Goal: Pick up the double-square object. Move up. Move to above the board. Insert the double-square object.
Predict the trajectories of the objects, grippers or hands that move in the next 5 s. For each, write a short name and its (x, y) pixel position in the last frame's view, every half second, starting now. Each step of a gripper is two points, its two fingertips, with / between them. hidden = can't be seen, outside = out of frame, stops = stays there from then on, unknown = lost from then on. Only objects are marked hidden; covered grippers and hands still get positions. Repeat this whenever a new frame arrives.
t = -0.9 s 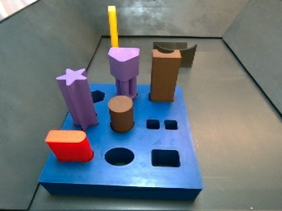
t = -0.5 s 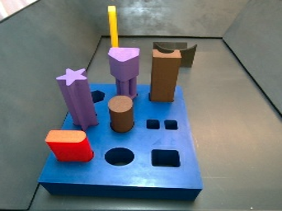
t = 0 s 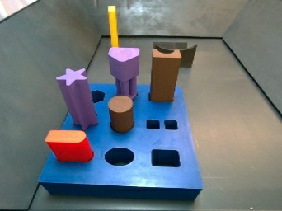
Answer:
yellow double-square peg: (114, 33) (114, 33) (111, 33) (110, 32) (111, 30) (110, 20) (114, 9) (116, 3) (121, 2) stops
gripper: (127, 9)/(100, 8) (124, 23)/(98, 22) (118, 24)/(106, 24) (118, 23)/(106, 23) (118, 23)/(105, 23) (116, 7)/(103, 6) outside outside outside outside outside

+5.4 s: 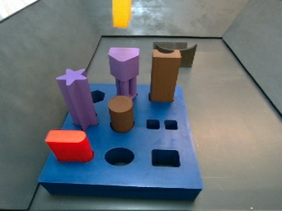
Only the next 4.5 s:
yellow double-square peg: (122, 4) (127, 7) (141, 13) (151, 21) (158, 33) (166, 49) (174, 64) (178, 75) (170, 84) (169, 90)
gripper: outside outside outside outside (171, 10)/(153, 4) (183, 37)/(171, 29) (182, 58)/(175, 47) (186, 72)/(181, 59) (176, 81)/(172, 67) (171, 97)/(168, 82)

